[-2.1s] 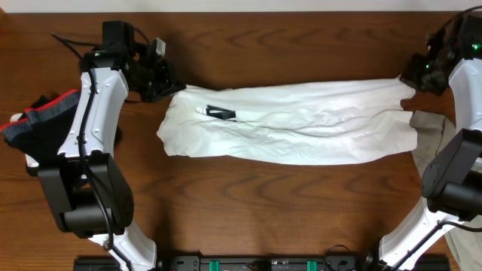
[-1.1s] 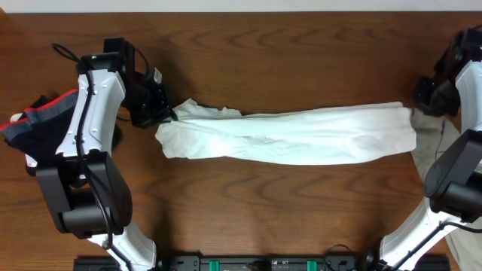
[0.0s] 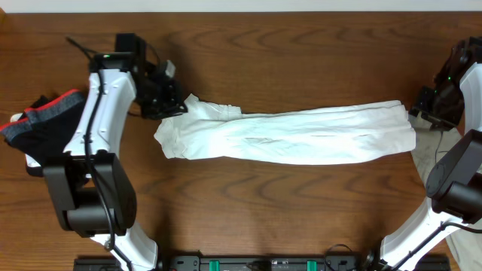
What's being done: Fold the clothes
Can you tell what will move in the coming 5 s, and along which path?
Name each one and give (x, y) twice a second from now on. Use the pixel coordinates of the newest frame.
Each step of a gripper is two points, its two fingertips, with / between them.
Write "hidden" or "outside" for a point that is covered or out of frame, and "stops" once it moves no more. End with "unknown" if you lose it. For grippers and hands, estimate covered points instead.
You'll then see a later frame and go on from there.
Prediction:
robot's left gripper: (184, 111)/(188, 110) (193, 120)/(197, 119) (193, 141)/(197, 140) stops
robot's right gripper: (411, 119)/(430, 128) (411, 123)/(432, 135) (395, 133)/(412, 147) (390, 135)/(405, 149) (411, 122)/(428, 138) (405, 119)/(421, 135) (398, 122)/(414, 136) (396, 122)/(405, 130) (399, 125)/(401, 127) (395, 128)/(399, 132) (398, 125)/(401, 128)

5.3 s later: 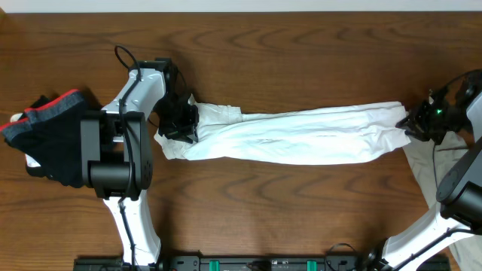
robot's right gripper: (397, 126)/(401, 130) (395, 126)/(400, 131) (404, 118)/(409, 123) (407, 123)/(413, 129) (402, 121)/(409, 127) (399, 120)/(406, 126) (398, 122)/(406, 128) (400, 129)/(400, 129) (407, 117)/(407, 117) (413, 109)/(413, 109) (418, 110)/(426, 116)

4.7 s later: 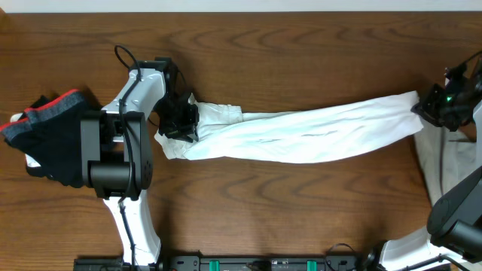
white t-shirt: (292, 131) (288, 133) (288, 133) (288, 133) (288, 133) (288, 133) (288, 133) (288, 133) (291, 133) (298, 133) (280, 134)
robot's left gripper: (194, 140)/(197, 139) (194, 140)/(197, 139) (193, 140)/(197, 139) (193, 141)/(197, 140) (193, 141)/(197, 140) (193, 141)/(197, 140) (193, 141)/(197, 140) (193, 141)/(197, 140) (193, 142)/(197, 141) (184, 123)/(195, 120) (172, 123)/(183, 120)
robot's right gripper: (414, 108)/(417, 111) (429, 116)/(430, 117) (412, 140)/(412, 140) (457, 150)/(457, 150) (434, 116)/(441, 125) (404, 99)/(420, 115) (399, 103)/(413, 116) (398, 112)/(407, 121) (402, 120)/(402, 120) (420, 113)/(420, 113) (343, 96)/(343, 96)

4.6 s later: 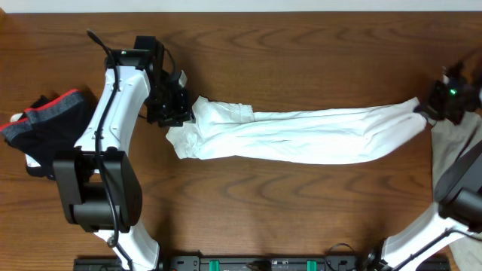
white t-shirt: (297, 133) (275, 134) (258, 134) (256, 134) stops
robot's left gripper: (183, 123)/(194, 121) (171, 123)/(182, 120) (171, 124)/(182, 120) (171, 124)/(182, 120) (170, 124)/(183, 119) (170, 124)/(183, 120) (170, 125)/(183, 120) (170, 125)/(183, 120) (170, 124)/(183, 119) (170, 124)/(183, 119) (164, 126)/(189, 118)
robot's right gripper: (413, 108)/(413, 108) (326, 95)/(326, 95) (274, 117)/(274, 117) (257, 130)/(259, 130) (273, 115)/(280, 114) (271, 117)/(281, 116) (270, 125)/(281, 124) (275, 126)/(275, 126) (267, 134)/(267, 134) (248, 144)/(261, 141) (276, 128)/(289, 127)

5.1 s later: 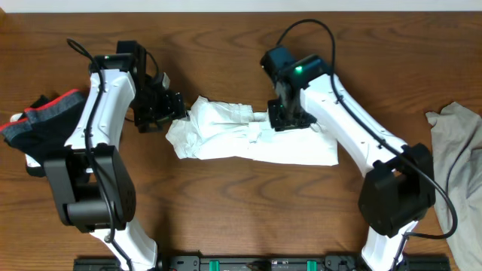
white t-shirt: (254, 134) (255, 134) (255, 134) (252, 134) (251, 133) (251, 133) (251, 133) (255, 134) (217, 132) (209, 129) (232, 133)
robot's left gripper: (164, 127)/(189, 119) (171, 134)/(195, 126) (174, 135)/(199, 128) (164, 135)/(193, 124) (165, 134)/(194, 124) (162, 133)/(191, 124) (158, 128)/(188, 119) (181, 130)/(182, 130) (141, 117)/(142, 117) (151, 101)/(152, 100) (235, 113)/(236, 114)
robot's right gripper: (281, 127)/(294, 126) (284, 126)/(297, 126) (285, 128)/(297, 127) (285, 128)/(297, 127) (286, 128)/(298, 128) (286, 129)/(298, 128) (287, 129)/(298, 128) (287, 129)/(298, 128) (318, 122)/(329, 123) (353, 118)/(364, 120) (355, 120)/(366, 122)

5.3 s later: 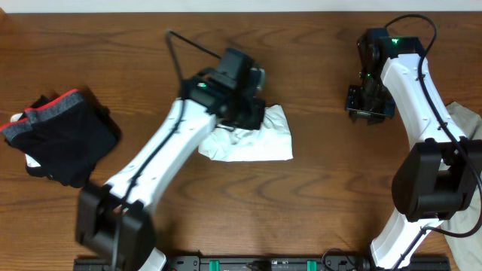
white t-shirt: (246, 135) (250, 132) (254, 130) (256, 129) (252, 128) (250, 128) (252, 130) (253, 130) stops
robot's left gripper: (262, 120)/(263, 120) (285, 111)/(286, 111) (262, 105)/(262, 105) (232, 93)/(233, 93) (237, 93)/(238, 93) (240, 93)/(240, 93) (253, 101)/(254, 101) (253, 100)/(254, 99) (254, 100)/(255, 100) (259, 106)/(260, 106) (257, 109)/(261, 108)
robot's right gripper: (355, 120)/(366, 122) (350, 120)/(361, 122) (330, 108)/(341, 110) (293, 127)/(302, 127) (282, 129)/(290, 129) (279, 130)/(287, 130) (279, 131)/(289, 131) (269, 124)/(280, 124) (257, 119)/(267, 120) (256, 107)/(266, 110) (255, 92)/(266, 95)

